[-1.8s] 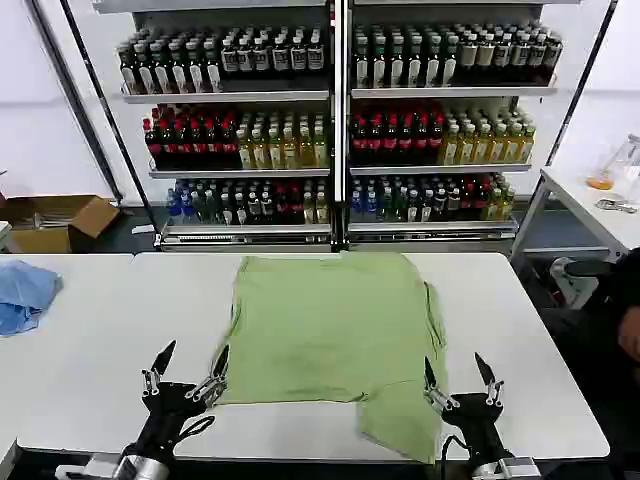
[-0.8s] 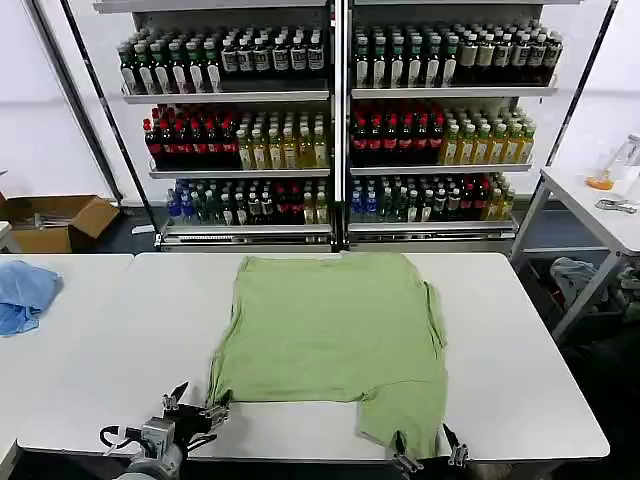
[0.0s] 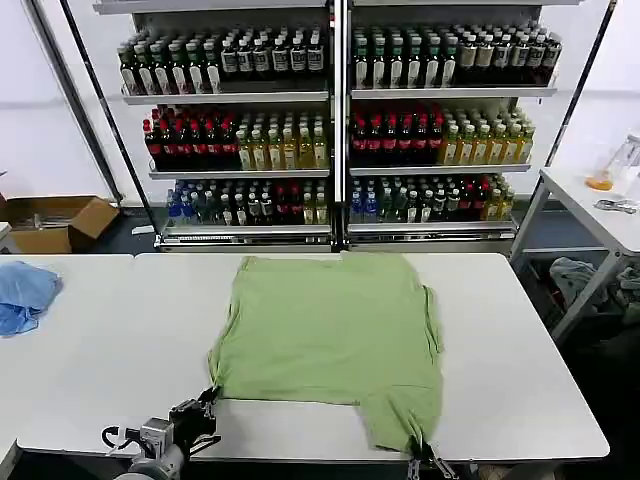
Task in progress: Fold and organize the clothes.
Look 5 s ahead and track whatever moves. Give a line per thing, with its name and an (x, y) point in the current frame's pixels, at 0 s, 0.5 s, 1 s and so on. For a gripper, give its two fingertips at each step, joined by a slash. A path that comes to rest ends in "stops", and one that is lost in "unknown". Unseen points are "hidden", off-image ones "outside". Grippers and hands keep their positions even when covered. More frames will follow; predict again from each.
green shirt: (336, 338) (336, 337) (340, 324) (339, 320) (338, 318) (337, 318) (337, 318) (337, 318) (338, 319) (340, 320) (342, 337)
robot's left gripper: (219, 393)/(220, 394) (215, 374)/(216, 375) (221, 355)/(221, 355) (227, 349)/(228, 349) (223, 337)/(240, 342) (215, 332)/(249, 340) (220, 350)/(251, 356) (235, 353)/(237, 353) (237, 355)/(238, 355) (230, 355)/(231, 355) (228, 364)/(229, 364)
robot's right gripper: (416, 433)/(416, 433) (447, 399)/(447, 399) (454, 360)/(454, 360) (439, 329)/(439, 329) (412, 324)/(447, 313) (411, 333)/(446, 322) (425, 358)/(462, 352) (431, 363)/(431, 363) (434, 366)/(434, 366) (445, 363)/(445, 363) (451, 378)/(451, 378)

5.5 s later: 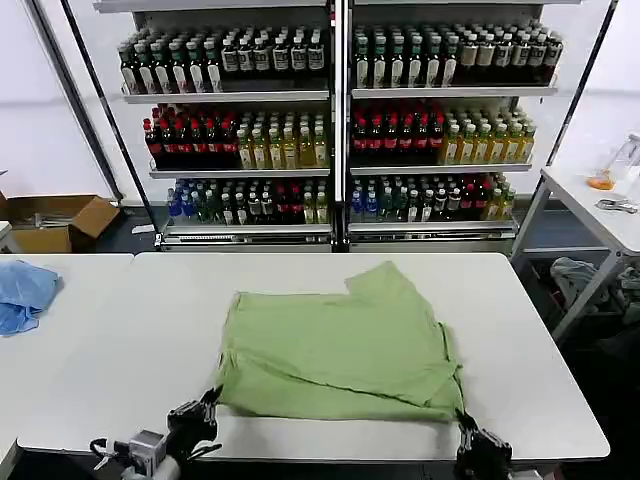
green shirt: (344, 353) (342, 364) (342, 364) (342, 364) (342, 364) (341, 364) (334, 365) (329, 364) (327, 363) (328, 368) (331, 378)
robot's left gripper: (221, 386)/(226, 387) (194, 389)/(232, 398) (194, 352)/(230, 357) (221, 307)/(252, 312) (231, 290)/(260, 294) (245, 301)/(246, 301) (245, 308)/(246, 308) (241, 301)/(242, 301) (237, 295)/(238, 295) (236, 308)/(236, 308) (229, 329)/(230, 329)
robot's right gripper: (438, 415)/(477, 410) (443, 402)/(483, 396) (430, 346)/(466, 341) (408, 299)/(440, 295) (389, 276)/(417, 274) (387, 277)/(387, 277) (378, 285)/(378, 285) (381, 278)/(381, 278) (392, 271)/(392, 271) (407, 290)/(407, 290) (420, 321)/(420, 321)

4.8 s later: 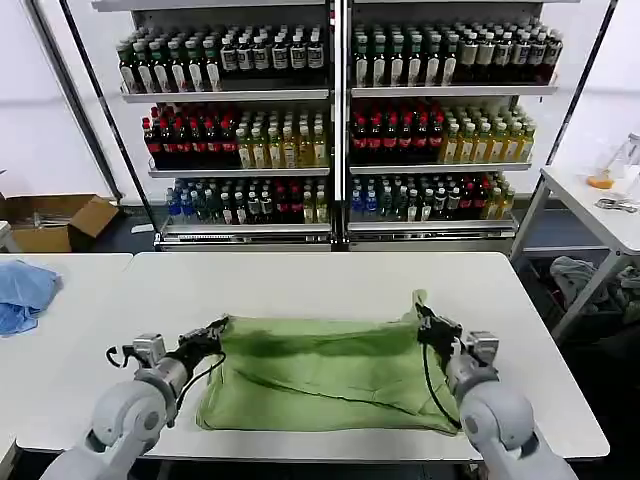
green shirt: (329, 374) (333, 383) (333, 384) (333, 384) (334, 383) (315, 377) (251, 364) (246, 359) (269, 361) (276, 363) (275, 364)
robot's left gripper: (228, 317)/(229, 317) (217, 339)/(248, 341) (214, 340)/(247, 343) (208, 353)/(243, 352) (228, 369)/(229, 369) (213, 363)/(213, 363) (131, 317)/(132, 317) (184, 298)/(185, 298) (255, 316)/(281, 307) (302, 319)/(328, 313) (248, 321)/(276, 315)
robot's right gripper: (418, 306)/(418, 306) (404, 334)/(437, 333) (414, 339)/(448, 338) (419, 346)/(455, 345) (423, 345)/(459, 344) (427, 340)/(463, 340) (424, 335)/(460, 335) stops

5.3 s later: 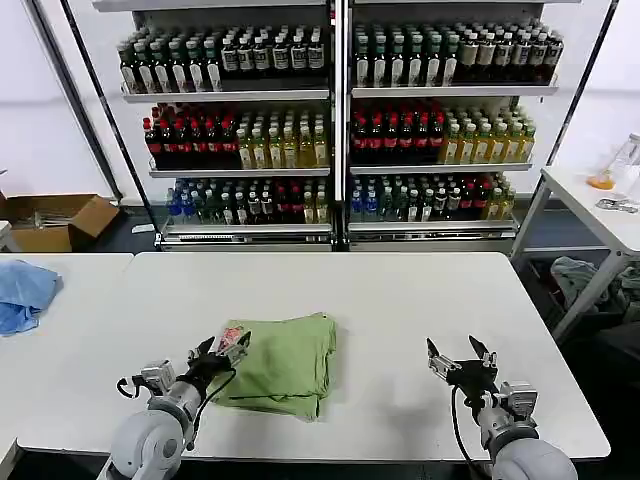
green shirt: (275, 365) (275, 365) (275, 365) (261, 360) (177, 328) (167, 317) (250, 330) (274, 331) (298, 333) (317, 334) (316, 334)
robot's left gripper: (221, 334)/(251, 329) (229, 344)/(246, 341) (240, 346)/(241, 346) (236, 340)/(236, 340) (146, 289)/(147, 289) (180, 289)/(181, 289) (297, 315)/(298, 316) (350, 308)/(381, 313) (300, 289)/(331, 289) (209, 301)/(242, 297) (187, 310)/(222, 304)
robot's right gripper: (428, 334)/(464, 332) (432, 333)/(469, 331) (435, 332)/(471, 330) (437, 329)/(474, 328) (434, 321)/(471, 320) (432, 320)/(469, 319) (438, 320)/(476, 318) (435, 317)/(473, 315) (413, 318)/(448, 316) (372, 327)/(403, 330) (364, 323)/(364, 323)

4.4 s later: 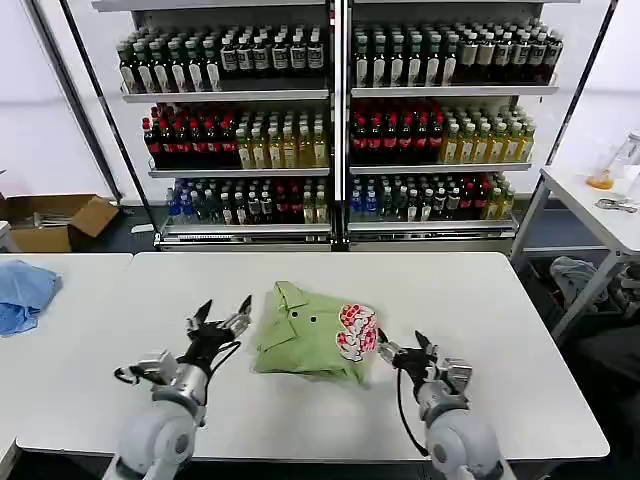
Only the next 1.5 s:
green shirt: (317, 334) (316, 334) (322, 331) (328, 327)
robot's left gripper: (219, 297)/(252, 293) (190, 309)/(224, 304) (183, 313)/(218, 308) (188, 315)/(223, 311)
robot's right gripper: (379, 326)/(410, 328) (369, 326)/(369, 326) (361, 312)/(361, 312) (365, 294)/(394, 292)

